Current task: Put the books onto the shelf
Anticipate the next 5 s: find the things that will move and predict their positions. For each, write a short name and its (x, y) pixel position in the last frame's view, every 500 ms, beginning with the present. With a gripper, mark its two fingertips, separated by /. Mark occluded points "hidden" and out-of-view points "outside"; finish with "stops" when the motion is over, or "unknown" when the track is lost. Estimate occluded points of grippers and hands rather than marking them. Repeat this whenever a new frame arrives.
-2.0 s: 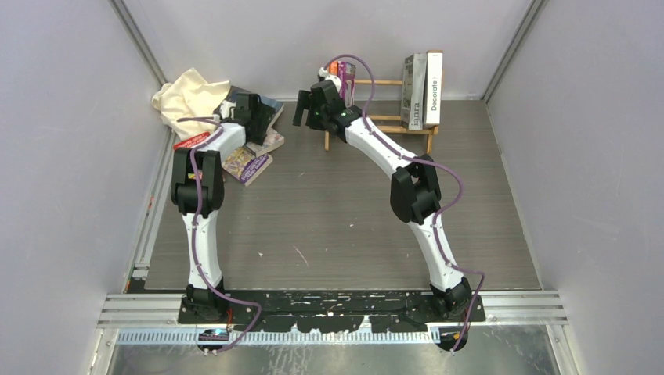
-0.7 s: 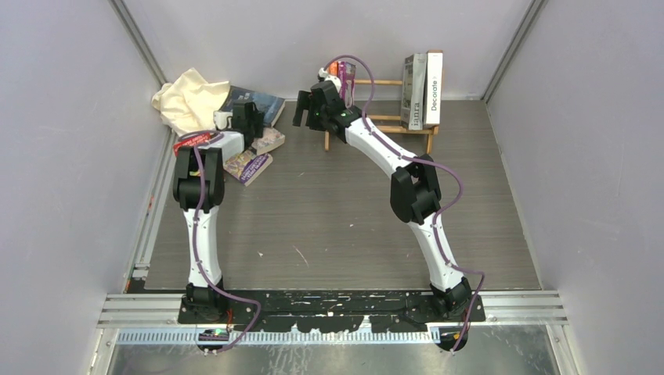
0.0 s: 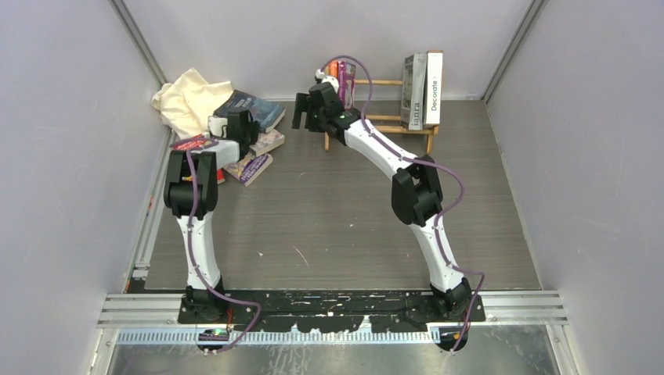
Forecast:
dark blue book: (250, 111) (247, 119) (247, 118) (247, 110) (262, 94) (305, 78) (331, 76) (340, 84) (345, 96) (345, 116) (339, 122)
pink floral book: (258, 141) (254, 147) (253, 148) (250, 146) (247, 143) stops
robot's left gripper: (256, 128)/(256, 124) (242, 130)/(244, 126) (237, 128)/(238, 124) (236, 120)/(238, 116) (239, 104)/(242, 100) (274, 66)/(277, 64) (326, 60)/(331, 58) (336, 70)/(340, 69) (329, 72)/(334, 73) (338, 82)/(344, 84) (340, 85)/(345, 88)
robot's right gripper: (294, 122)/(319, 124) (299, 108)/(326, 111) (285, 133)/(312, 128) (301, 131)/(330, 128) (317, 128)/(348, 128) (360, 111)/(390, 119) (395, 102)/(424, 115) (388, 86)/(413, 104) (374, 27)/(394, 54) (356, 57)/(375, 83) (342, 82)/(363, 106)

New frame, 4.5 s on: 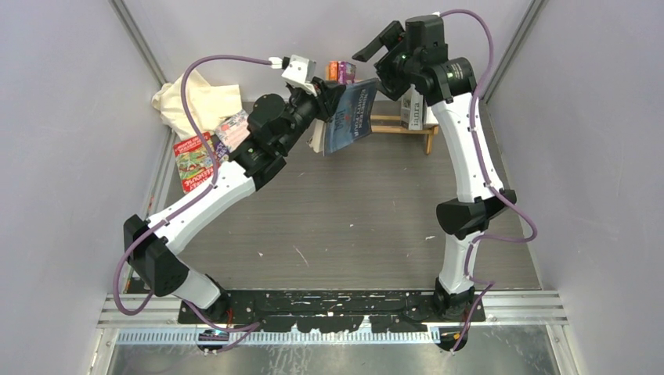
dark blue book: (345, 117) (339, 122) (333, 126) (330, 123) (337, 114) (340, 112) (342, 119) (344, 126) (347, 130) (350, 130) (345, 113)
robot's left gripper: (339, 82)/(344, 84) (340, 85)/(345, 88) (343, 100)/(347, 103) (324, 97)/(339, 104) (318, 82)/(343, 94) (335, 101)/(362, 115) (339, 114)/(364, 127) (347, 119)/(362, 126) (346, 127)/(350, 128) (341, 124)/(345, 125) (326, 115)/(330, 116)
robot's right gripper: (354, 58)/(373, 84) (343, 82)/(363, 106) (352, 102)/(354, 104) (351, 97)/(354, 102) (352, 89)/(356, 93) (349, 85)/(354, 87) (345, 90)/(351, 91) (351, 98)/(357, 100) (348, 104)/(354, 106) (347, 100)/(356, 104) (376, 77)/(393, 86)

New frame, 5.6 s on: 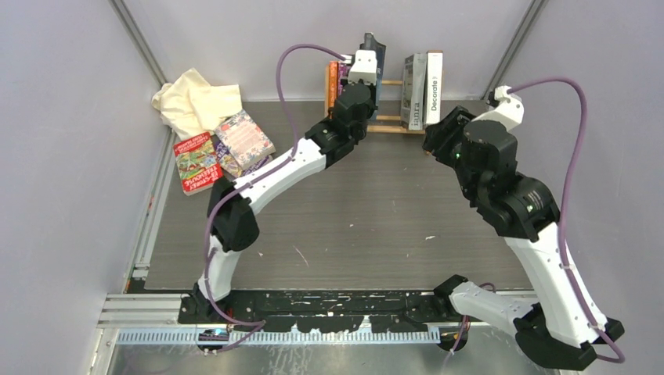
dark blue book: (370, 77) (363, 77) (358, 83) (359, 90) stops
robot's left gripper: (362, 79)/(366, 79) (352, 77)/(356, 77) (353, 78)/(356, 78) (355, 92)/(358, 92) (346, 94)/(365, 94) (353, 77)/(378, 78) (270, 87)/(303, 77) (215, 165)/(239, 146) (204, 189)/(220, 166) (213, 191)/(227, 167) (212, 188)/(224, 165)
robot's right gripper: (428, 127)/(446, 135) (424, 138)/(443, 144) (419, 137)/(438, 142) (424, 144)/(443, 149) (424, 146)/(442, 152) (428, 147)/(446, 152) (390, 145)/(409, 149) (299, 150)/(318, 150) (267, 150)/(290, 152) (263, 141)/(283, 146) (259, 145)/(279, 151)

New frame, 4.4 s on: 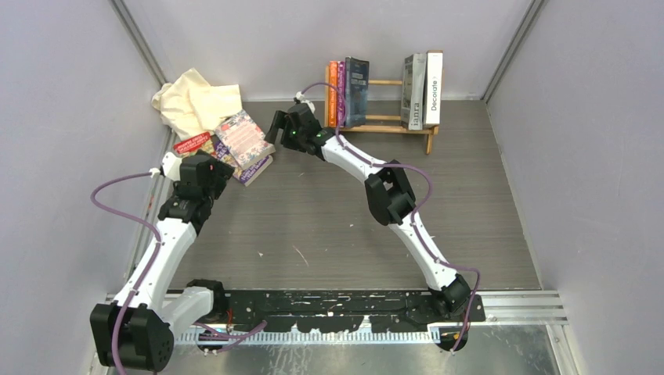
pink floral book: (244, 140) (244, 140) (244, 140) (244, 140) (245, 140) (252, 140) (262, 142) (259, 142) (259, 156) (259, 155) (258, 149)
robot's left gripper: (212, 189)/(227, 165) (212, 189)/(225, 165) (211, 187)/(223, 163) (211, 189)/(222, 165) (211, 191)/(223, 167) (213, 190)/(224, 165) (224, 187)/(231, 161) (236, 181)/(238, 155) (240, 171)/(239, 146) (244, 151)/(242, 146) (238, 140)/(237, 136)
robot's right gripper: (265, 140)/(286, 146) (259, 145)/(279, 151) (256, 144)/(275, 151) (253, 143)/(269, 152) (260, 146)/(266, 149) (269, 144)/(273, 147) (276, 141)/(282, 144) (277, 139)/(281, 143) (274, 152)/(279, 156) (276, 154)/(281, 159) (287, 147)/(297, 157)

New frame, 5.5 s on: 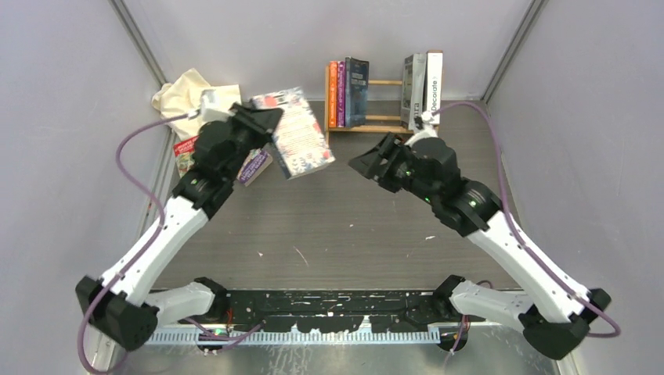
pink floral book: (295, 133) (343, 119) (375, 103) (358, 78) (368, 89) (381, 94) (387, 95) stops
robot's left gripper: (276, 114)/(279, 110) (365, 95)/(373, 95) (382, 74)/(390, 75) (351, 57)/(358, 57) (363, 76)/(369, 77) (361, 89)/(380, 92) (354, 70)/(378, 71) (346, 79)/(370, 80) (314, 93)/(346, 90) (263, 150)/(294, 144) (247, 162)/(278, 156)
robot's right gripper: (352, 160)/(367, 169) (419, 184)/(438, 193) (432, 196)/(453, 203) (422, 197)/(444, 201) (419, 192)/(440, 196) (415, 193)/(437, 197) (420, 192)/(442, 197) (418, 191)/(440, 196) (389, 151)/(414, 156) (356, 121)/(382, 125) (366, 102)/(391, 108)

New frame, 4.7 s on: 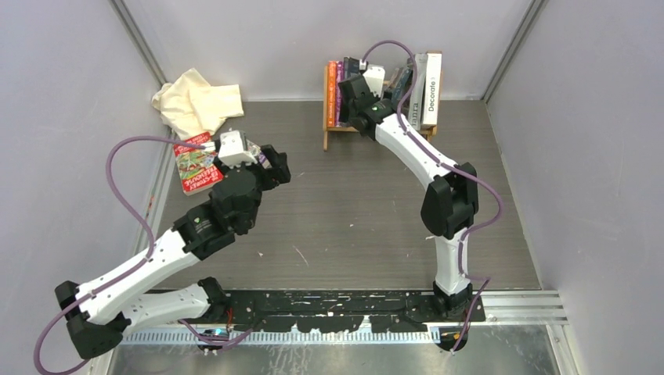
pink floral book: (392, 96) (391, 96) (390, 96) (388, 96) (380, 95) (369, 95) (364, 95) stops
robot's left gripper: (254, 159)/(284, 152) (248, 162)/(279, 157) (248, 161)/(280, 157) (245, 163)/(277, 159) (242, 166)/(273, 160) (240, 168)/(271, 162) (238, 171)/(269, 164) (240, 171)/(271, 165) (248, 170)/(279, 165) (250, 165)/(281, 160) (252, 163)/(282, 158)
robot's right gripper: (353, 114)/(379, 118) (373, 99)/(398, 106) (377, 96)/(400, 103) (379, 102)/(396, 106) (376, 102)/(383, 104) (363, 103)/(369, 104) (352, 104)/(368, 105) (353, 108)/(371, 109) (352, 89)/(372, 90) (378, 81)/(384, 83) (380, 95)/(383, 95)

